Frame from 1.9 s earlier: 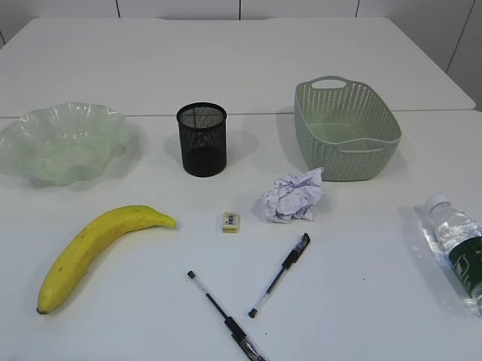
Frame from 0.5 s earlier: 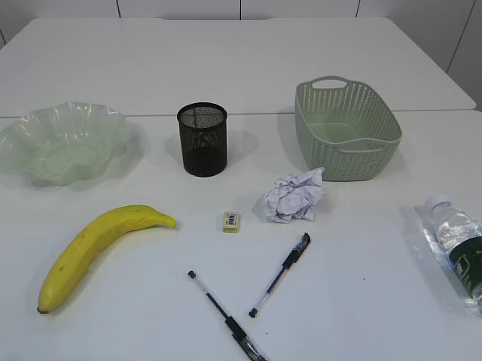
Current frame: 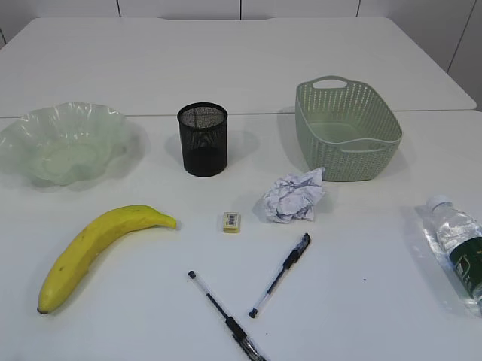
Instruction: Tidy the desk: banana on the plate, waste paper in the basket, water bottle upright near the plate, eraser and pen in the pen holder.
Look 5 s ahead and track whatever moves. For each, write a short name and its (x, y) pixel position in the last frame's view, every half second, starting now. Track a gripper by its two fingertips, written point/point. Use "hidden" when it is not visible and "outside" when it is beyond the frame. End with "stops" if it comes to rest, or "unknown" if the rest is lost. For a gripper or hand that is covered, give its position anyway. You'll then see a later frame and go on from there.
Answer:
yellow banana: (94, 247) (94, 247) (94, 247) (94, 247) (94, 247) (94, 247) (94, 247) (94, 247) (94, 249) (96, 252) (101, 174)
robot's left gripper: outside outside outside outside outside/(14, 108) (78, 185)/(102, 200) (102, 193)/(126, 208) (102, 216)/(129, 233) (103, 225)/(128, 242) (108, 231)/(120, 240) (109, 168)/(122, 176)

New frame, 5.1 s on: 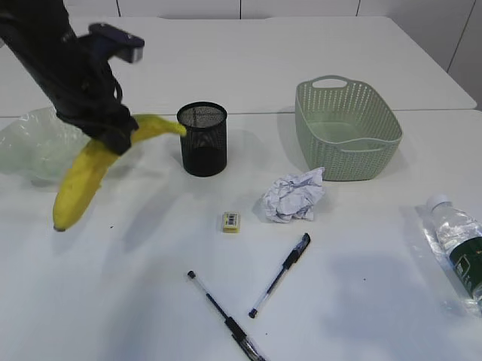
yellow banana: (102, 159) (47, 102) (61, 114) (66, 123) (63, 133) (63, 138) stops
robot's left gripper: (106, 144)/(120, 151) (34, 87)/(52, 86) (46, 104)/(60, 98) (51, 113)/(66, 106) (47, 114)/(70, 103) (33, 88)/(58, 79) outside/(20, 89) outside outside stops
robot's right gripper: outside outside outside outside outside outside outside outside (411, 138)/(445, 149) (312, 178)/(344, 179) (291, 193)/(329, 193)

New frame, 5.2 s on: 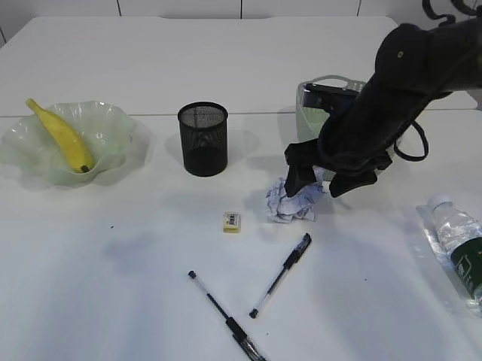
crumpled white paper: (295, 196) (287, 198) (283, 199) (280, 204) (300, 151) (321, 97) (339, 93) (354, 129) (353, 131) (350, 131) (349, 131)
robot's right gripper: (290, 192)/(328, 193) (283, 194)/(316, 196) (289, 194)/(309, 195) (299, 197)/(299, 197) (283, 168)/(284, 168) (311, 82)/(311, 82) (382, 58)/(382, 58) (359, 92)/(374, 94) (364, 78)/(388, 82) (425, 63)/(455, 62) (458, 168)/outside

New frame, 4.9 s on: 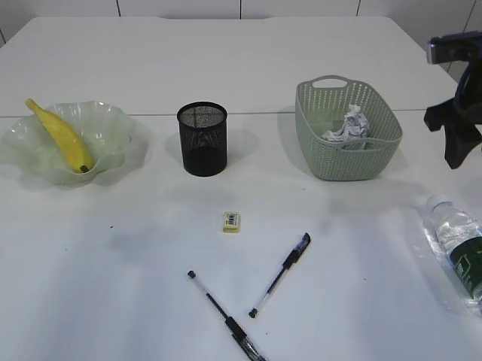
clear water bottle with green label: (465, 252) (465, 252) (464, 252) (464, 252) (463, 252) (465, 253) (464, 249) (471, 219) hidden (477, 159) (444, 119)
robot's right gripper: (455, 157)/outside (441, 196)/outside (441, 217)/outside (434, 225)/(473, 222) (437, 225)/(470, 222) (432, 232)/(469, 229) (438, 233)/(464, 231) (448, 192)/(474, 191) outside outside (423, 61)/(442, 54)

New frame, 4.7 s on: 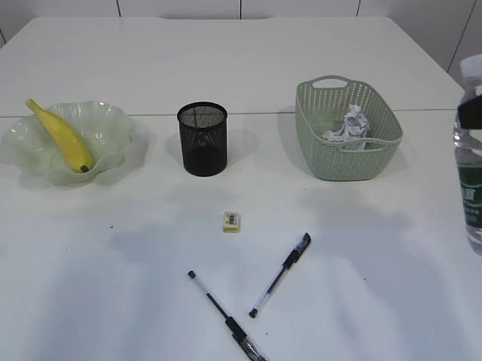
clear water bottle with green label: (477, 159) (417, 87) (413, 83) (415, 81) (416, 80) (415, 71) (391, 57) (312, 77) (272, 85) (239, 90) (227, 91)
robot's left gripper: outside outside/(11, 143) outside outside/(12, 11) (58, 36)/(91, 44) (202, 90)/(232, 115) (226, 91)/(259, 121) (226, 91)/(260, 121) (224, 91)/(261, 124) (211, 85)/(249, 104) (217, 97)/(254, 119)
robot's right gripper: (471, 119)/outside (405, 25)/(419, 20) (400, 21)/(414, 15) (401, 19)/(415, 14) (401, 20)/(415, 14) (401, 14)/(416, 3) outside (299, 22)/(311, 13) (235, 60)/(249, 46) (216, 47)/(230, 33) (209, 43)/(222, 29)

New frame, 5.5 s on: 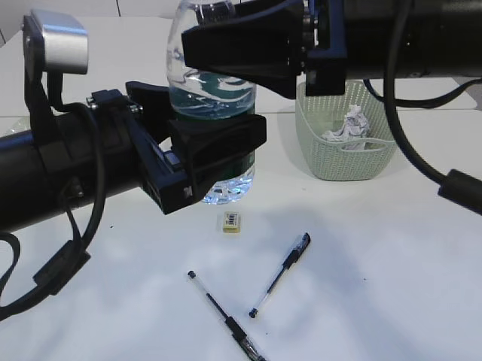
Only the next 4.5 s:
clear water bottle with green label: (215, 92) (215, 88) (216, 86) (216, 87) (209, 84) (176, 70) (131, 55) (103, 64) (87, 77) (113, 123)
robot's left gripper: (218, 101)/(254, 123) (220, 102)/(250, 121) (216, 87)/(253, 107) (219, 88)/(247, 102) (218, 88)/(244, 104) (192, 73)/(220, 85) (136, 54)/(164, 60) (106, 59)/(134, 64) (87, 79)/(115, 83) (116, 131)/(141, 137)
robot's right gripper: (189, 44)/(203, 28) (186, 22)/(200, 8) (188, 36)/(201, 20) (189, 40)/(202, 24) (188, 45)/(207, 22) (197, 40)/(222, 18) (271, 89)/(298, 77) (399, 172)/(438, 157) (464, 145)/outside (466, 145)/outside

